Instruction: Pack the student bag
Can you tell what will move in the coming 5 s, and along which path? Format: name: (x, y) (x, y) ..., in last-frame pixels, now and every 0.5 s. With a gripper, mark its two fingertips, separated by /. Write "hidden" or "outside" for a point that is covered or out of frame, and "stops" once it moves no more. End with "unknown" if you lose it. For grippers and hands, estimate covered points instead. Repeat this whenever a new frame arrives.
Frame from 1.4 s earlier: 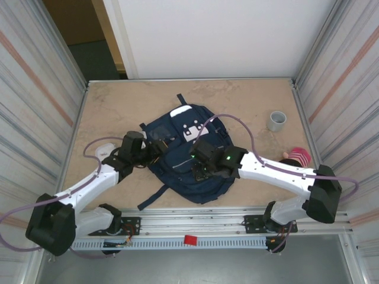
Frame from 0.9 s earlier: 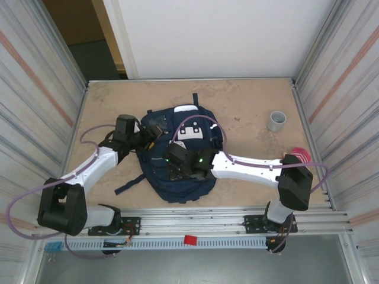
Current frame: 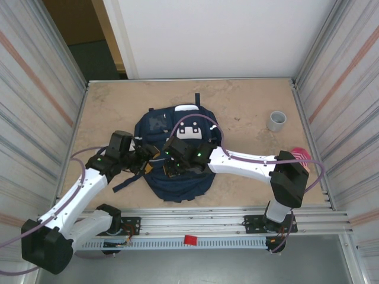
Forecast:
navy blue backpack: (178, 151) (178, 151) (178, 151) (175, 151) (171, 150) (168, 150) (168, 150) (168, 150) (169, 150) stops
robot's left gripper: (154, 165)/(160, 154) (155, 171)/(161, 160) (157, 174)/(161, 166) (147, 163)/(147, 162) (140, 161)/(141, 159) (135, 152)/(147, 144) (162, 147)/(172, 158) (182, 149)/(185, 162) (186, 156)/(186, 158) (187, 157)/(187, 160) (167, 135)/(179, 148)
robot's right gripper: (167, 169)/(167, 169) (167, 169)/(167, 169) (167, 170)/(168, 170) (174, 167)/(175, 166) (197, 159)/(198, 159) (195, 160)/(196, 160) (194, 160)/(195, 160) (194, 160)/(194, 160) (200, 153)/(201, 153) (201, 148)/(202, 148) (205, 130)/(213, 132)

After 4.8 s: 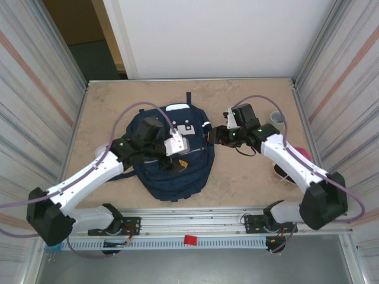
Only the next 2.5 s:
navy blue backpack: (172, 150) (172, 150) (180, 135) (184, 130) stops
robot's left gripper: (183, 147)/(187, 164) (148, 149)/(162, 149) (158, 138)/(172, 137) (135, 104)/(158, 107) (118, 139)/(139, 140) (111, 137)/(131, 136)
robot's right gripper: (209, 137)/(217, 139) (188, 141)/(197, 143) (204, 142)/(212, 146) (245, 108)/(264, 115) (259, 141)/(278, 147) (254, 130)/(273, 133)

